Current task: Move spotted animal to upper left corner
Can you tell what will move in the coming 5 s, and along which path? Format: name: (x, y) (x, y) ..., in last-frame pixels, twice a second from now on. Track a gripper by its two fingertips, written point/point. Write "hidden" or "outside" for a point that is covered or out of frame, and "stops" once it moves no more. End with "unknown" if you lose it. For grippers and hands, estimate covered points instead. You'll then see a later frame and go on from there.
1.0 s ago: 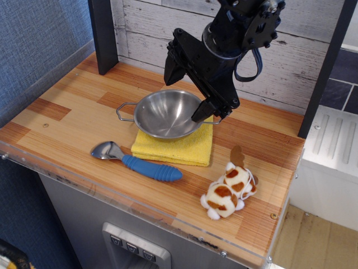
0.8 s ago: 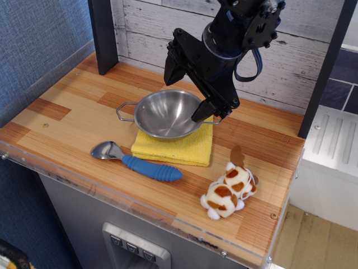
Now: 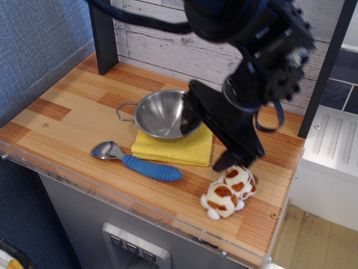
white and brown spotted plush animal: (230, 189) (230, 189) (230, 189) (235, 189) (232, 186) (202, 115) (156, 80) (132, 67) (120, 63) (118, 76) (117, 80)
black robot gripper: (184, 132)/(216, 169) (196, 167)/(234, 201) (199, 191)/(235, 223) (211, 193)/(240, 220) (210, 189)/(235, 215) (182, 116)/(207, 142) (138, 83)/(164, 104) (116, 74)/(141, 88) (105, 72)/(129, 81) (102, 83)/(125, 95) (100, 86)/(126, 99)

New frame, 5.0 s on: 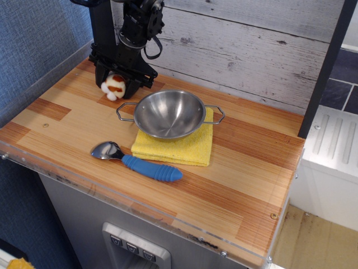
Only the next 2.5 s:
black robot gripper: (100, 86)/(126, 99) (99, 81)/(131, 94) (97, 63)/(132, 78) (90, 40)/(127, 55) (81, 26)/(121, 42) (81, 27)/(121, 43)

